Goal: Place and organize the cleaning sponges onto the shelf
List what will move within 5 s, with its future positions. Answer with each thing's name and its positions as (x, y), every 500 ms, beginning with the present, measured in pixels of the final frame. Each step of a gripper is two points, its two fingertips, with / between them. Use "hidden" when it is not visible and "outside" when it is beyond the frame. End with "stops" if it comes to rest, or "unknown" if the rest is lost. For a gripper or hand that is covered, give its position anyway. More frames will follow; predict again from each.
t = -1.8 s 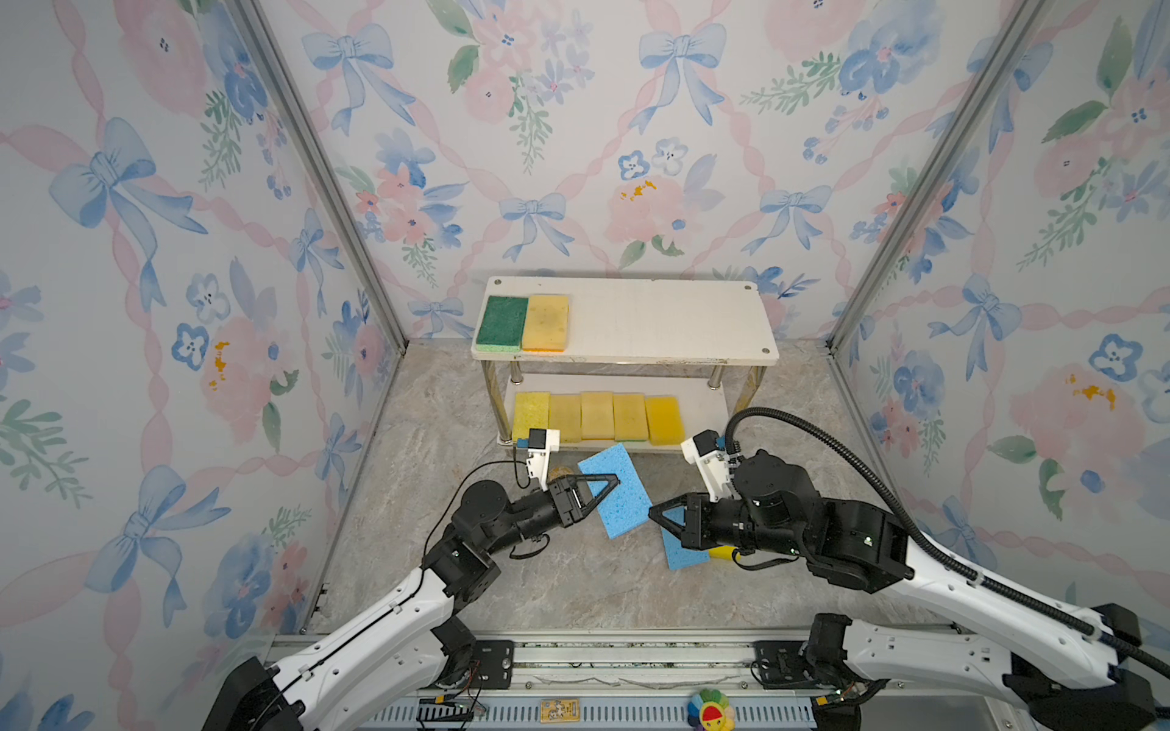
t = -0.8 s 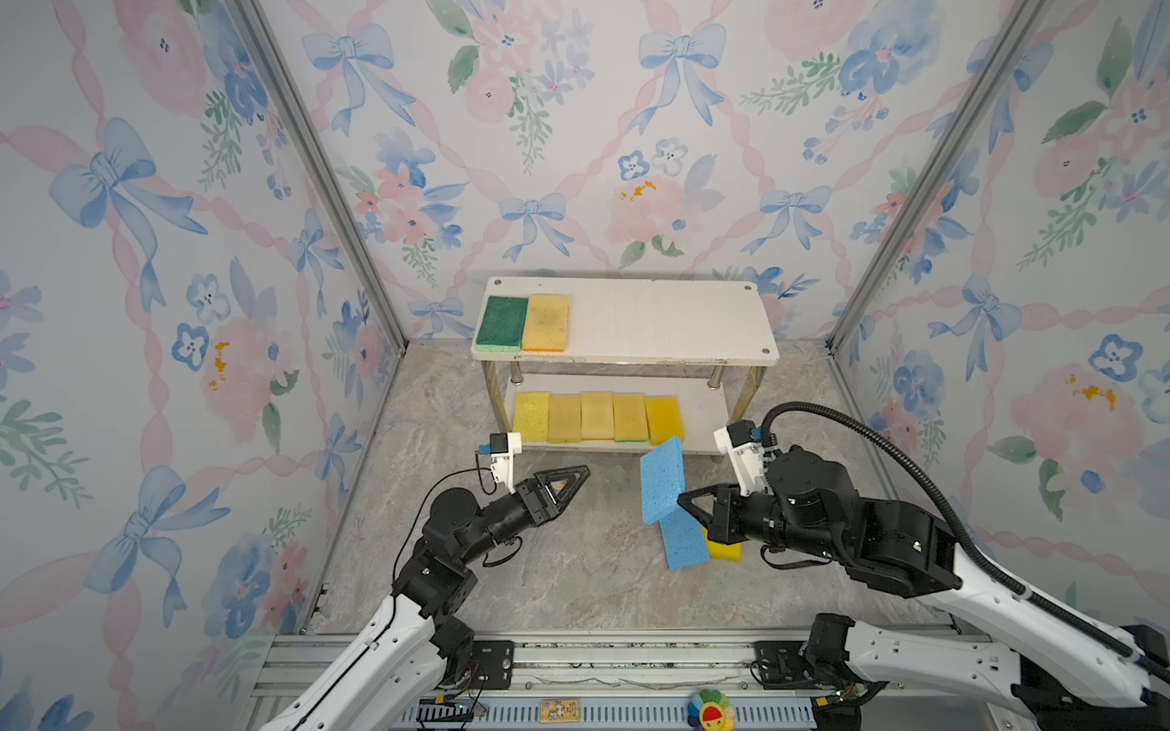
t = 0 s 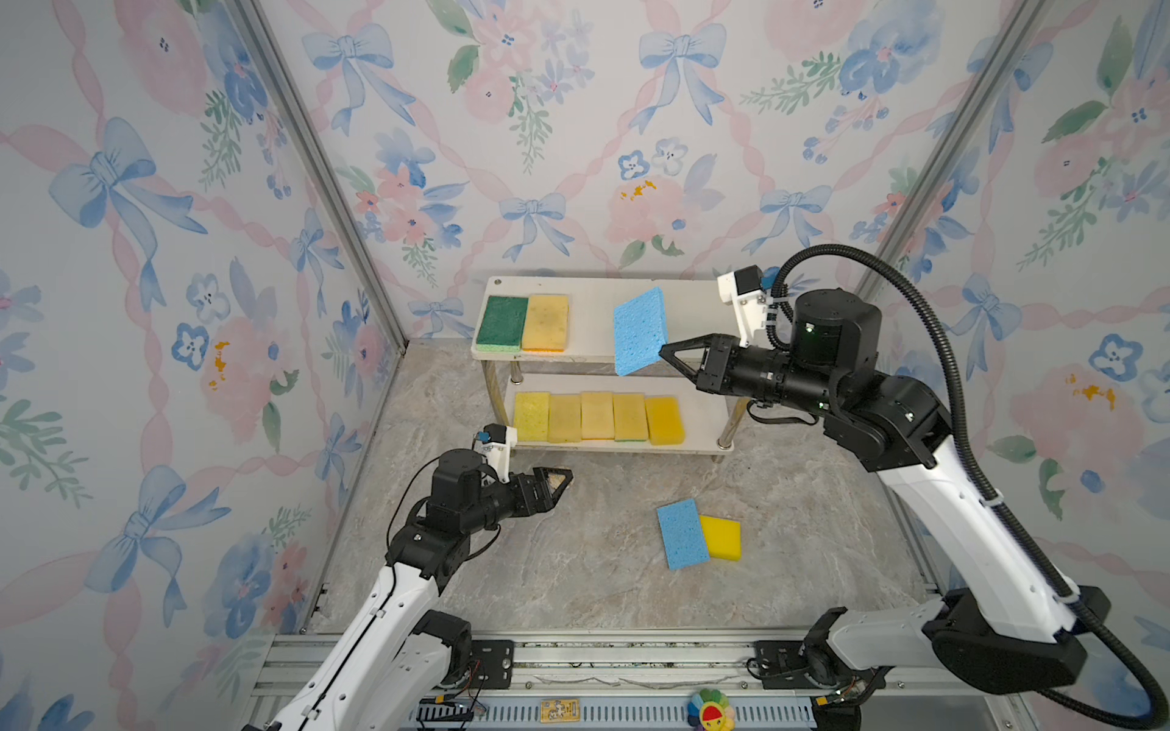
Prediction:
blue sponge: (638, 331) (592, 325) stops
robot's left gripper: (537, 479)/(570, 475) (527, 476)/(559, 474) (527, 478)/(560, 476) (528, 478)/(560, 476) (528, 478)/(560, 476) (528, 479)/(560, 476) (533, 481)/(565, 480) (587, 530)/(618, 531) (597, 541)/(626, 538) stops
robot's right gripper: (663, 349)/(664, 350) (615, 338)/(616, 339) (610, 327)/(612, 329) (604, 335)/(617, 345) (603, 343)/(622, 352) (619, 365)/(642, 371) (693, 447)/(724, 445) (723, 529)/(760, 528) (702, 548)/(733, 547) (684, 542)/(712, 539) (680, 541)/(700, 538)

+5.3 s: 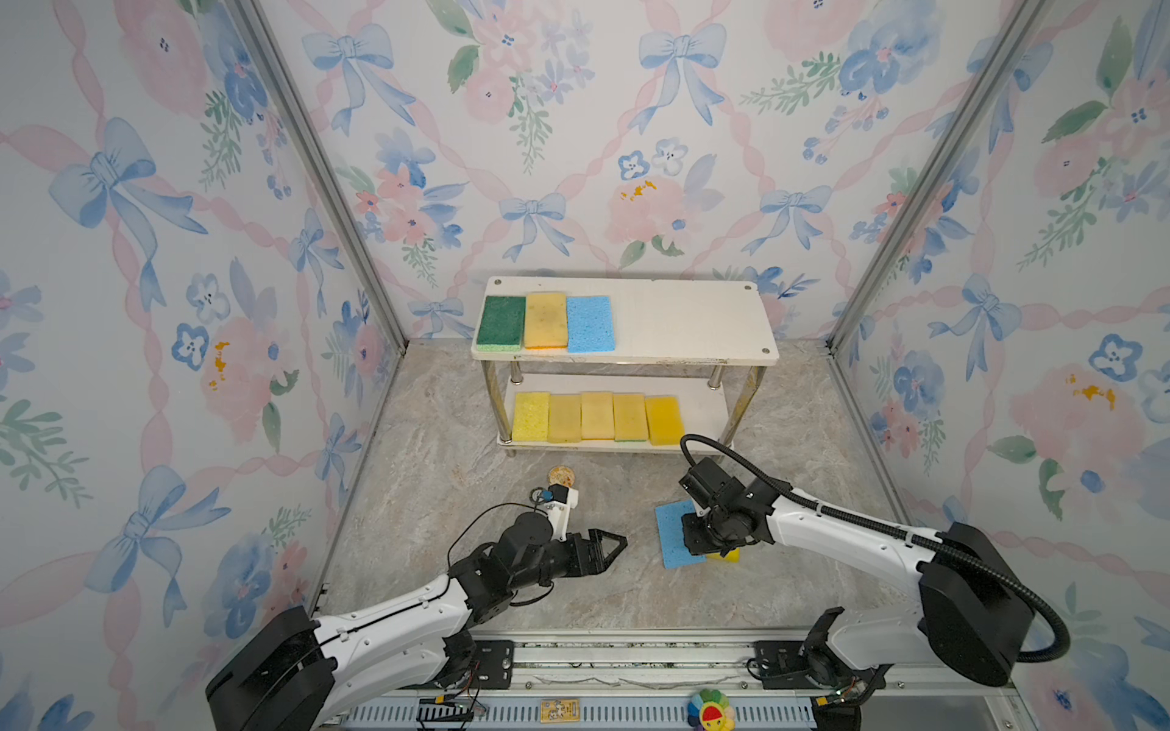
blue sponge: (680, 534) (680, 524) (675, 497) (659, 514) (650, 524) (648, 524) (625, 507) (618, 503) (618, 501) (622, 498) (635, 474)
robot's left gripper: (596, 545)/(625, 542) (595, 542)/(624, 539) (606, 525)/(630, 523) (625, 511)/(643, 511) (631, 508)/(639, 508) (634, 508)/(635, 508) (608, 489)/(609, 488) (605, 488)/(605, 487) (604, 487)/(605, 487) (605, 488)/(607, 486) (605, 491)/(619, 480)
robot's right gripper: (685, 543)/(701, 541) (694, 537)/(695, 537) (693, 505)/(694, 505) (676, 523)/(677, 523) (666, 534)/(667, 534) (660, 536)/(670, 531) (669, 516)/(700, 515) (648, 522)/(665, 521) (649, 519)/(658, 519) (655, 519)/(656, 519) (669, 497)/(670, 497)

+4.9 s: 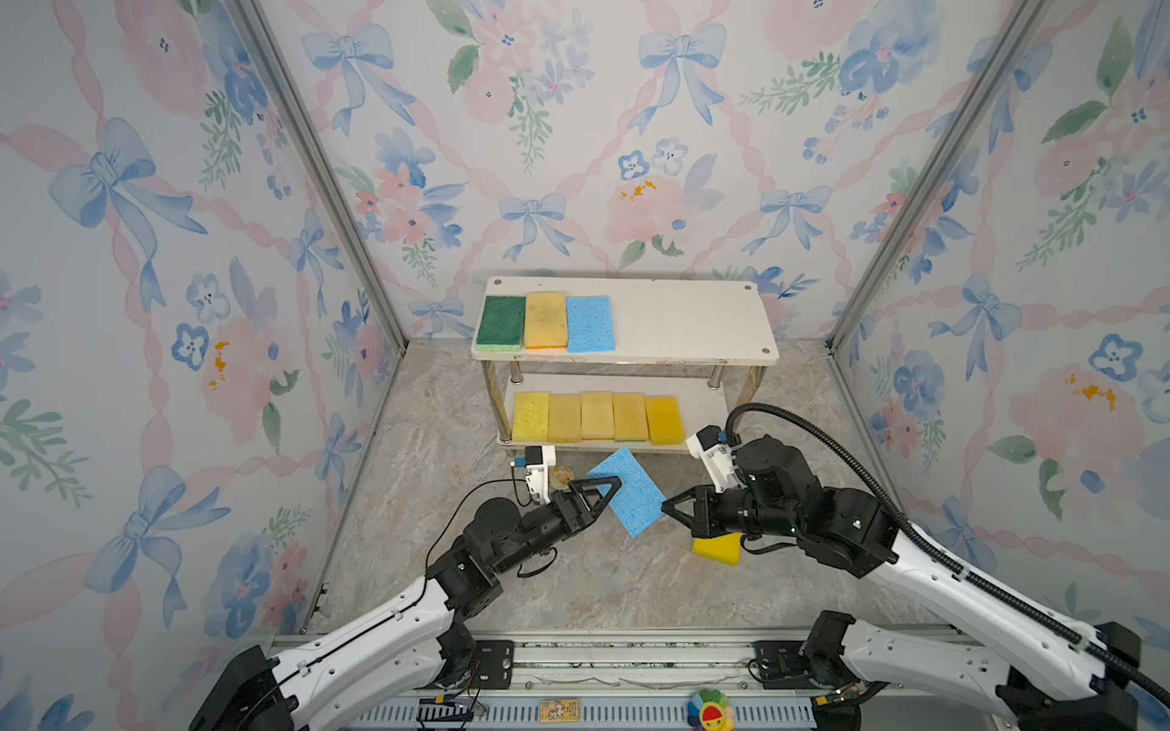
blue sponge: (629, 492) (651, 426) (673, 360) (686, 308) (662, 310) (642, 313) (639, 315) stops
robot's left gripper: (607, 491)/(619, 482) (582, 475)/(597, 464) (564, 484)/(580, 474) (564, 490)/(584, 480) (560, 493)/(581, 484) (559, 494)/(581, 485) stops
robot's right gripper: (664, 506)/(665, 506) (681, 491)/(682, 491) (727, 419)/(728, 419) (712, 334)/(713, 334) (679, 330)/(679, 331) (663, 335)/(663, 336) (660, 337)/(661, 338) (657, 339)/(658, 340) (651, 328)/(659, 344) (649, 326)/(663, 352) (670, 350)/(696, 375)

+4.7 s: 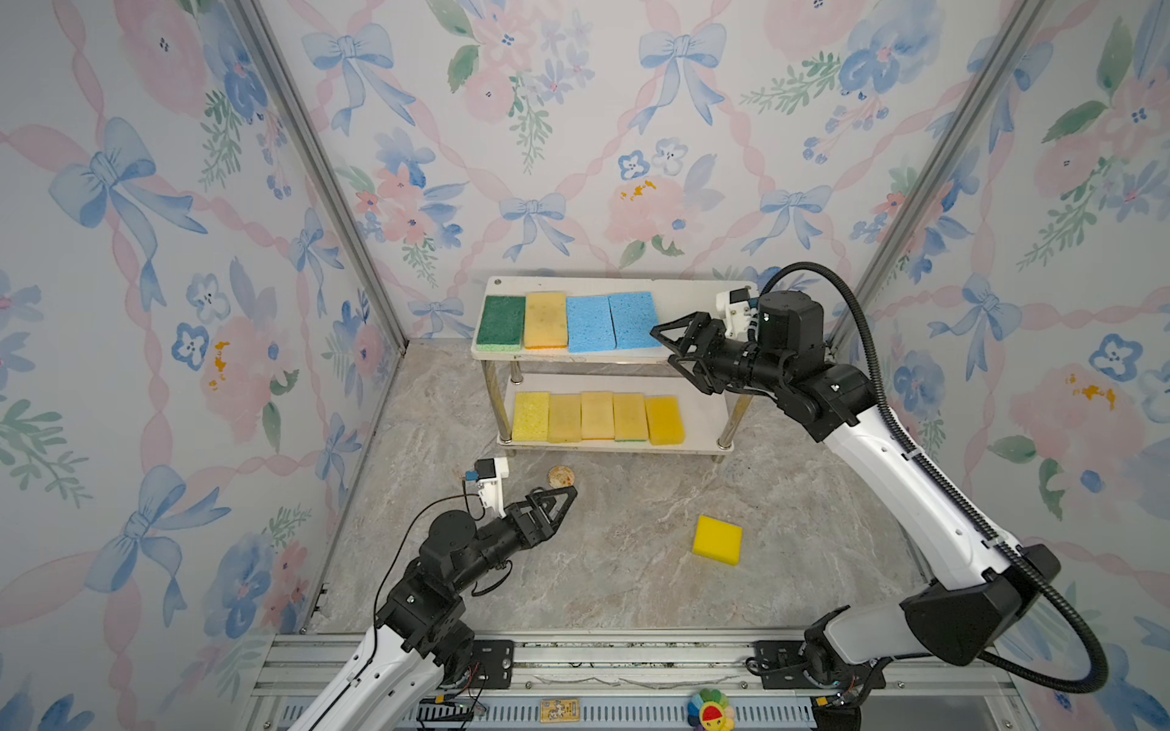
bright yellow sponge: (718, 539) (718, 539) (718, 539) (718, 539) (718, 539) (713, 554) (709, 559) (705, 559) (704, 559) (693, 536) (680, 506)
robot's left gripper: (554, 499)/(574, 491) (557, 503)/(578, 494) (603, 544)/(634, 539) (643, 579)/(680, 579) (656, 581)/(692, 581) (647, 578)/(681, 577) (629, 568)/(660, 563) (624, 571)/(653, 564) (624, 571)/(653, 564) (623, 570)/(653, 564) (625, 532)/(648, 525)
robot's right gripper: (652, 331)/(668, 359) (706, 394)/(737, 410) (728, 524)/(772, 540) (710, 509)/(749, 525) (696, 505)/(732, 520) (695, 532)/(732, 544) (692, 555)/(728, 559) (698, 558)/(723, 560) (703, 561)/(724, 563) (709, 554)/(713, 554) (685, 511)/(690, 511)

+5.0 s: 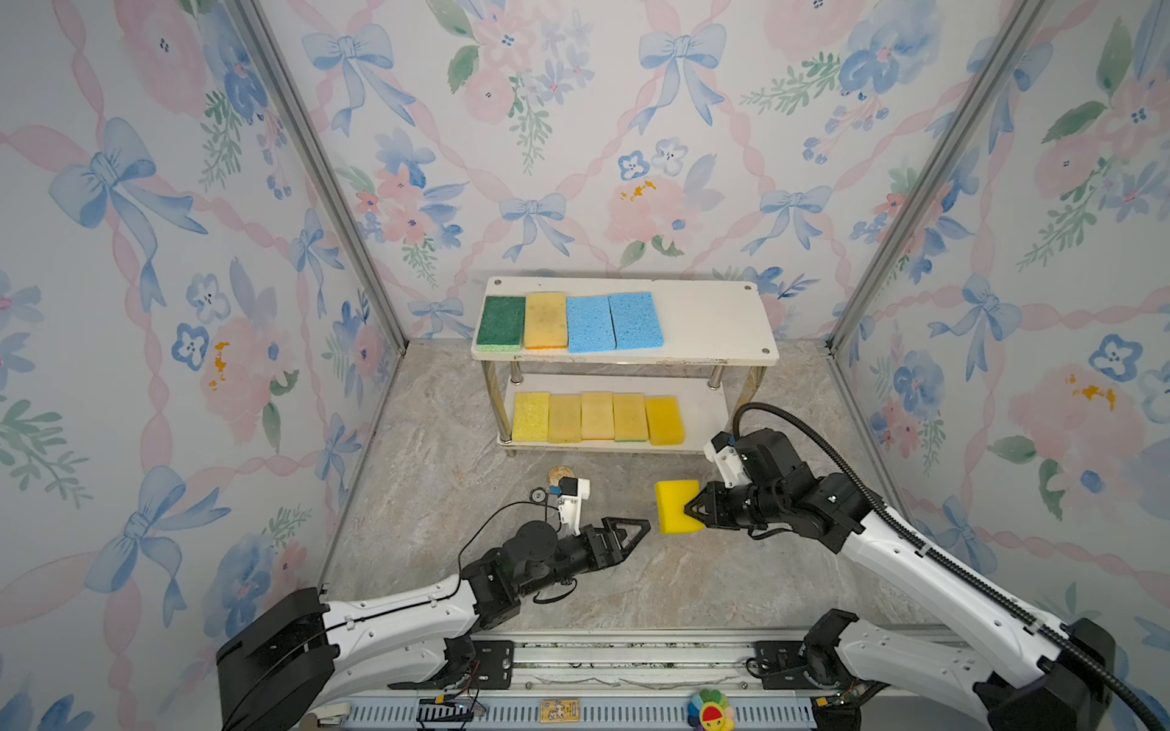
bright yellow sponge: (680, 506) (659, 516) (642, 524) (635, 518) (628, 514) (624, 515) (622, 515) (622, 515) (643, 488) (692, 419) (705, 355)
robot's left gripper: (625, 532)/(648, 525) (631, 518)/(648, 514) (635, 513)/(639, 512) (633, 509)/(634, 508) (624, 502)/(625, 501) (620, 503)/(622, 503) (619, 503)/(620, 503) (619, 504)/(620, 504) (605, 499)/(613, 494) (564, 496)/(576, 489) (562, 504)/(576, 496)
robot's right gripper: (685, 511)/(690, 511) (653, 523)/(658, 522) (646, 529)/(652, 527) (645, 523)/(674, 517) (653, 528)/(673, 528) (644, 527)/(658, 527) (637, 530)/(649, 530) (639, 532)/(642, 532) (652, 525)/(653, 525) (707, 456)/(708, 456) (728, 361)/(728, 361)

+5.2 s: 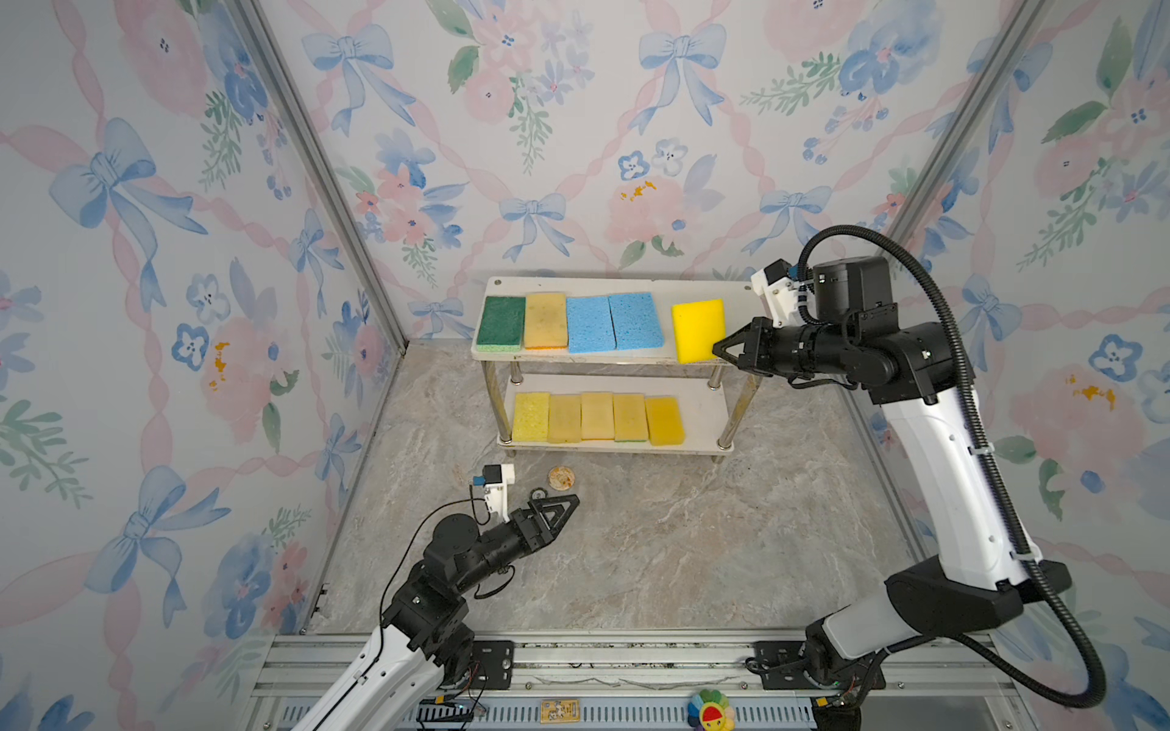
bright yellow sponge: (700, 331) (687, 325) (687, 324) stops
robot's right gripper: (716, 348)/(717, 348) (705, 342)/(706, 342) (701, 339)/(709, 342) (696, 340)/(709, 346) (706, 329)/(726, 340) (658, 352)/(676, 358) (648, 351)/(668, 358) (652, 347)/(673, 355) stops

